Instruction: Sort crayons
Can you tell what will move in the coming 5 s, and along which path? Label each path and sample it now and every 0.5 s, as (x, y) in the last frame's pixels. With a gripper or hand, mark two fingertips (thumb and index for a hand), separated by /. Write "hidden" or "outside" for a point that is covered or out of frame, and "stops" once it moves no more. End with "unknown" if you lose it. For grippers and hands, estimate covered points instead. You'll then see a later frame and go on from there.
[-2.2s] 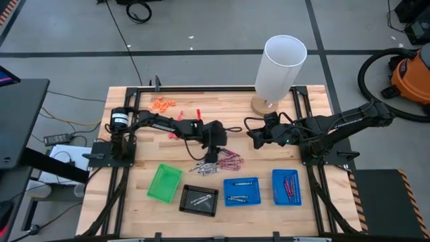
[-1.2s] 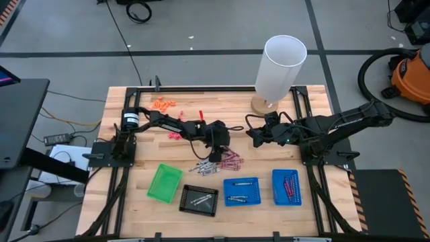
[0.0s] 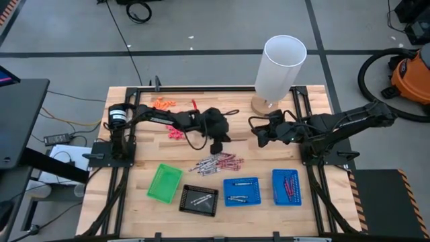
pink crayon: (237, 141) (239, 119) (233, 94) (237, 93) (238, 98) (238, 103) (240, 107) (245, 117) (273, 165) (285, 179) (286, 184)
robot's left gripper: (231, 140)/(231, 140) (231, 122)/(231, 122) (225, 96)/(225, 96) (230, 98)/(230, 99) (231, 104)/(231, 104) (234, 106)/(234, 107) (234, 106)/(234, 109) (224, 118)/(225, 126) (211, 129)/(213, 135) (209, 137)/(211, 143) (210, 142)/(212, 148)
robot's right gripper: (252, 130)/(255, 127) (251, 119)/(258, 115) (243, 103)/(250, 97) (240, 98)/(246, 92) (238, 97)/(242, 91) (236, 95)/(236, 93) (233, 96)/(234, 96) (238, 109)/(238, 109) (264, 163)/(264, 163) (282, 180)/(283, 179) (280, 185)/(281, 185)

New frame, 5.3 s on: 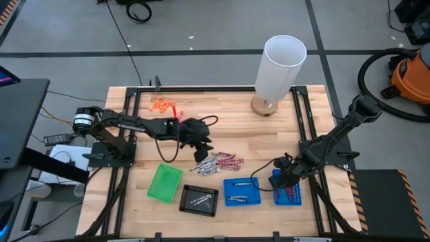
pink crayon: (234, 160) (234, 160) (234, 160) (234, 160) (234, 160) (234, 160) (234, 160) (234, 160) (233, 151) (235, 115) (239, 96)
white crayon: (210, 160) (210, 160) (210, 160) (210, 160) (210, 160) (210, 160) (210, 160) (211, 160) (212, 159) (217, 155) (223, 154)
white crayon: (205, 161) (205, 161) (205, 161) (205, 161) (205, 161) (205, 161) (205, 161) (205, 161) (200, 161) (178, 162) (167, 158)
robot's left gripper: (211, 142)/(213, 148) (212, 141)/(213, 148) (210, 145)/(210, 152) (212, 150)/(212, 157) (212, 151)/(211, 157) (218, 149)/(218, 155) (218, 151)/(218, 157) (216, 152)/(216, 157) stops
robot's right gripper: (277, 187)/(280, 186) (277, 189)/(282, 187) (258, 166)/(261, 164) (244, 156)/(246, 152) (239, 160)/(241, 157) (239, 160)/(241, 157) (238, 161)/(241, 159) (238, 161)/(241, 158) (234, 161)/(237, 158) (239, 154)/(242, 152) (247, 146)/(250, 145)

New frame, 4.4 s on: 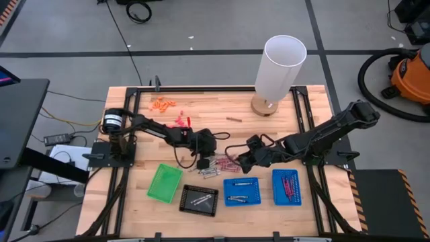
pink crayon: (234, 120) (239, 97) (239, 94) stops
white crayon: (216, 157) (221, 149) (231, 174) (238, 192) (241, 195) stops
white crayon: (180, 163) (169, 159) (162, 155) (158, 152) stops
robot's left gripper: (214, 153)/(214, 154) (215, 150)/(215, 151) (222, 176)/(222, 176) (236, 193)/(236, 194) (236, 180)/(237, 188) (234, 157)/(234, 163) (233, 130)/(233, 135) (230, 115)/(232, 120) (232, 112)/(233, 116) (237, 101)/(238, 104) (230, 104)/(231, 107)
robot's right gripper: (236, 158)/(238, 156) (246, 147)/(249, 145) (247, 149)/(250, 148) (249, 149)/(253, 148) (250, 150)/(253, 148) (252, 153)/(255, 151) (254, 151)/(257, 149) (249, 147)/(252, 145) (246, 148)/(248, 146) (244, 144)/(247, 143) (244, 138)/(247, 137)

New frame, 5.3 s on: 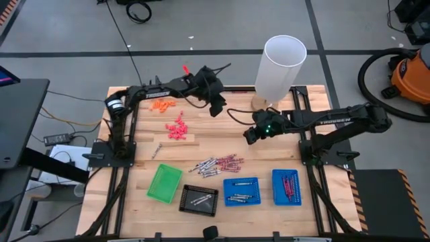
robot's left gripper: (225, 101)/(226, 105) (214, 107)/(215, 110) (208, 109)/(209, 112) (204, 109)/(205, 112) (199, 101)/(201, 103) (202, 108)/(204, 110) (201, 115)/(202, 118) (199, 110)/(200, 114) stops
robot's right gripper: (244, 135)/(246, 133) (239, 129)/(242, 128) (230, 118)/(233, 117) (229, 103)/(232, 102) (229, 94)/(232, 92) (224, 103)/(226, 101) (231, 99)/(233, 96) (234, 101)/(235, 97) (235, 104)/(234, 95) (235, 104)/(234, 95) (231, 109)/(230, 100)

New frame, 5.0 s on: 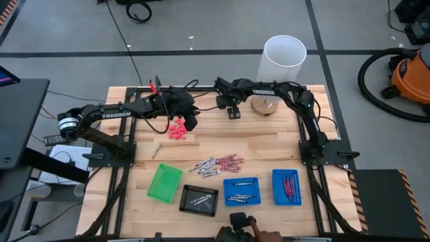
human hand: (246, 236)/(252, 220) (247, 230)/(253, 214) (249, 225)/(257, 210) (250, 225)/(260, 211) (249, 226)/(258, 211) (250, 224)/(259, 210) (247, 230)/(256, 216) (245, 236)/(254, 222) (248, 230)/(258, 216) (250, 231)/(261, 219) (251, 229)/(262, 216)
robot's right gripper: (231, 109)/(230, 100) (227, 100)/(228, 93) (232, 96)/(234, 90) (235, 99)/(238, 92) (235, 98)/(236, 91) (235, 97)/(237, 91) (232, 108)/(232, 101) (232, 103)/(233, 96) (233, 100)/(235, 93) (238, 102)/(240, 96) (239, 101)/(241, 95)

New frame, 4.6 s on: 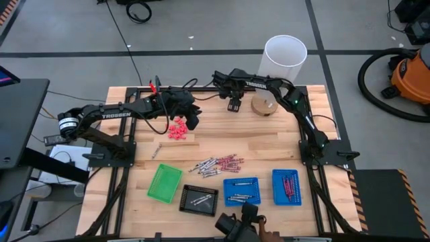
robot's right gripper: (238, 102)/(240, 96) (239, 100)/(240, 94) (237, 99)/(239, 93) (235, 105)/(236, 100) (230, 104)/(232, 99) (237, 94)/(239, 89) (232, 98)/(234, 92) (236, 98)/(237, 92) (233, 100)/(234, 95) (230, 109)/(231, 103) (227, 101)/(231, 97)

